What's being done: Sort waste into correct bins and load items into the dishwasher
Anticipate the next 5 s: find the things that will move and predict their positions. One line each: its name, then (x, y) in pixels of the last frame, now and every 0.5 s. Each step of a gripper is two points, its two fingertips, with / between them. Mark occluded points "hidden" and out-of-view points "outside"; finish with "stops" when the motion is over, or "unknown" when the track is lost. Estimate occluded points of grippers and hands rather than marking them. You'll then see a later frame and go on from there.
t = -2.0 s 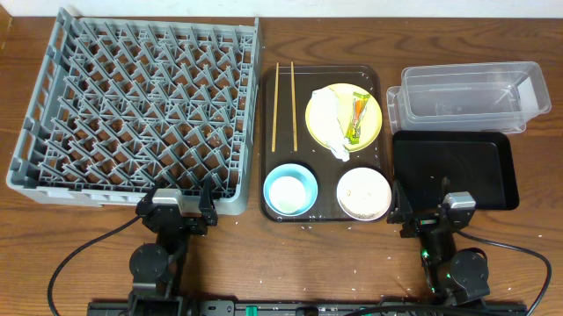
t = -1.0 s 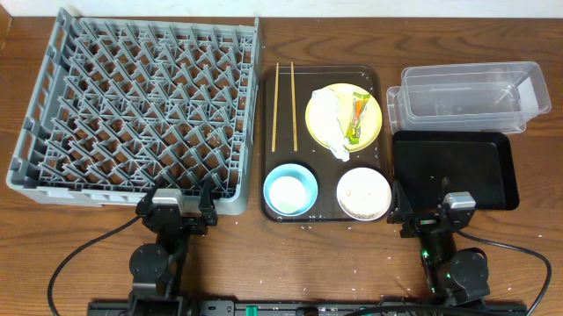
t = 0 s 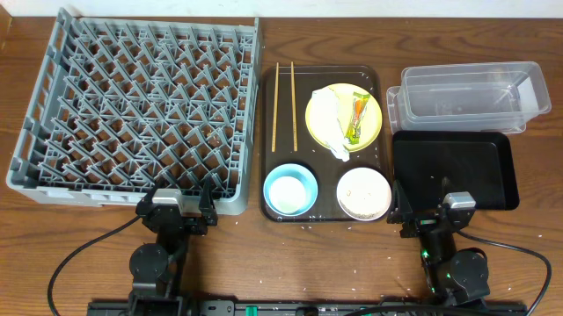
white paper napkin: (329, 122) (329, 122) (329, 122) (329, 122) (329, 122) (329, 122) (329, 122) (330, 119) (331, 115) (395, 105) (443, 105)
robot's left gripper: (165, 177)/(208, 180) (165, 177)/(208, 180) (165, 177)/(208, 180) (169, 175)/(211, 179) (182, 167)/(224, 180) (175, 150)/(219, 161) (180, 125)/(224, 129) (189, 132)/(230, 136) stops
robot's right gripper: (397, 182)/(442, 179) (397, 182)/(442, 179) (397, 182)/(442, 179) (393, 183)/(438, 179) (382, 188)/(424, 176) (387, 152)/(435, 144) (357, 97)/(403, 89) (318, 115)/(337, 110) (333, 127)/(333, 127) (428, 70)/(428, 70) (469, 92)/(475, 103)

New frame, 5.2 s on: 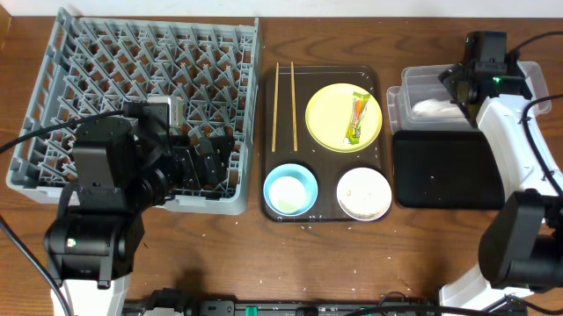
green and orange snack wrapper: (357, 118) (357, 118) (357, 118) (384, 110) (430, 98) (439, 103) hidden (439, 103) hidden hidden hidden
white cup: (287, 193) (287, 193) (287, 193) (287, 193) (287, 193) (287, 193) (287, 193) (290, 191) (300, 150) (305, 118) (290, 150)
robot's left gripper: (191, 133)/(232, 137) (191, 133)/(232, 137) (191, 133)/(232, 137) (191, 133)/(232, 137) (191, 133)/(232, 137) (191, 133)/(232, 137) (191, 133)/(232, 137) (191, 133)/(232, 137) (193, 133)/(233, 134) (253, 121)/(271, 134) (268, 134)/(278, 150)
robot's right gripper: (455, 75)/(478, 105) (355, 91)/(379, 92) (347, 110)/(362, 111) (366, 108)/(366, 108) (456, 79)/(457, 81) (421, 77)/(447, 97) (313, 165)/(331, 157) (303, 186)/(307, 184) (329, 145)/(329, 145) (317, 111)/(317, 111) (294, 132)/(294, 132)

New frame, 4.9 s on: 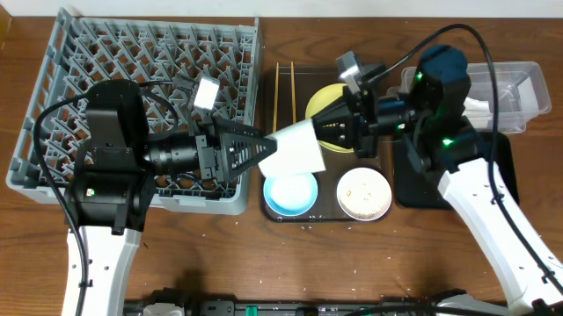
white cup: (292, 149) (281, 152) (281, 143) (280, 135) (278, 130) (280, 127) (285, 128) (247, 122) (176, 141) hidden (144, 170)
robot's left gripper: (263, 130)/(274, 146) (278, 141)/(286, 158) (278, 141)/(287, 159) (277, 138)/(282, 154) (270, 129)/(279, 146) (268, 121)/(279, 141) (270, 125)/(278, 142) (230, 134)/(252, 135) (145, 172)/(174, 157) (119, 176)/(142, 155) (134, 180)/(158, 156)
robot's right gripper: (301, 130)/(301, 130) (287, 131)/(287, 131) (289, 120)/(289, 120) (293, 120)/(293, 120) (296, 114)/(296, 114) (297, 115)/(297, 115) (297, 115)/(297, 115) (345, 86)/(349, 78) (341, 143)/(360, 142) stops

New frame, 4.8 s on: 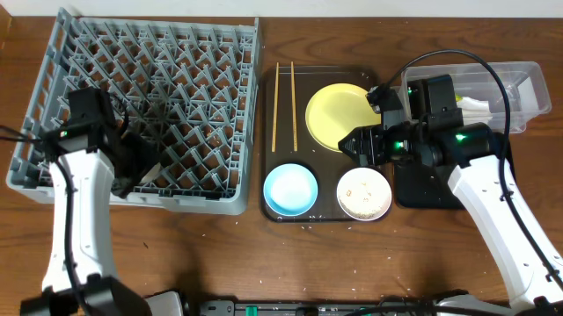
white bowl: (364, 193) (364, 193) (364, 193) (364, 188) (365, 186) (382, 167) (417, 148) (440, 148) (447, 152) stops
rice food scraps: (364, 195) (364, 195) (364, 195) (364, 190) (365, 187) hidden (441, 165) (445, 175) (450, 184) stops
robot's left gripper: (133, 178)/(154, 158) (138, 178)/(162, 153) (182, 150)/(215, 149) (190, 152)/(234, 159) stops
robot's right gripper: (341, 145)/(361, 141) (341, 145)/(362, 141) (341, 176)/(355, 173) (335, 191)/(341, 189) (339, 189)/(339, 189) (344, 169)/(344, 169) (414, 135)/(414, 135) (442, 142)/(442, 142) (451, 144)/(451, 144) stops

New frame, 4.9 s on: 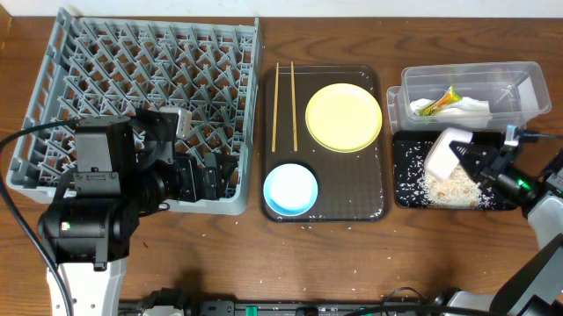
white bowl: (448, 154) (439, 152) (410, 154) (362, 184) stops
wooden chopstick: (294, 106) (294, 106) (294, 106) (294, 106) (294, 106) (294, 106) (294, 106) (294, 106) (294, 106) (292, 108) (263, 105)
robot's left gripper: (191, 152)/(234, 158) (191, 152)/(234, 158) (191, 152)/(234, 158) (191, 152)/(234, 158) (191, 152)/(234, 158) (201, 125)/(243, 123) (256, 101)/(299, 104) (275, 98)/(297, 99) (284, 106)/(298, 108) (290, 112)/(292, 112) (278, 101)/(280, 101)
robot's right gripper: (453, 142)/(453, 142) (441, 138)/(441, 138) (399, 149)/(399, 149) (340, 195)/(340, 195) (331, 192)/(358, 182) (353, 135)/(382, 134) (355, 146)/(391, 151) (355, 147)/(393, 152) stops

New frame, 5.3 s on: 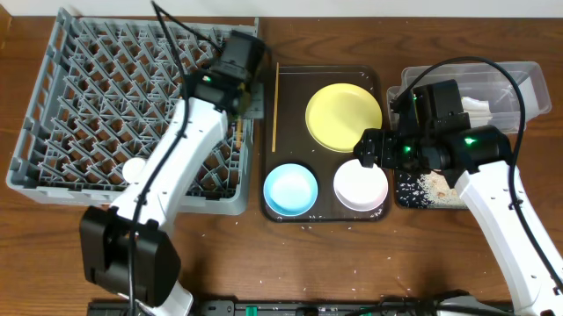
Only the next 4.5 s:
wooden chopstick: (242, 103) (234, 126) stops
wooden chopstick: (275, 107) (275, 107) (275, 107) (279, 108) (283, 109) (287, 110) (259, 111) (230, 111) (234, 133) (234, 133)
robot's left gripper: (239, 99)/(241, 99) (229, 116)/(234, 116) (248, 105)/(269, 107) (269, 106)/(286, 109) (270, 110)/(287, 114) (284, 114)/(286, 114) (281, 104)/(283, 104) (227, 111)/(229, 111) (231, 127)/(238, 128) (235, 116)/(248, 118)

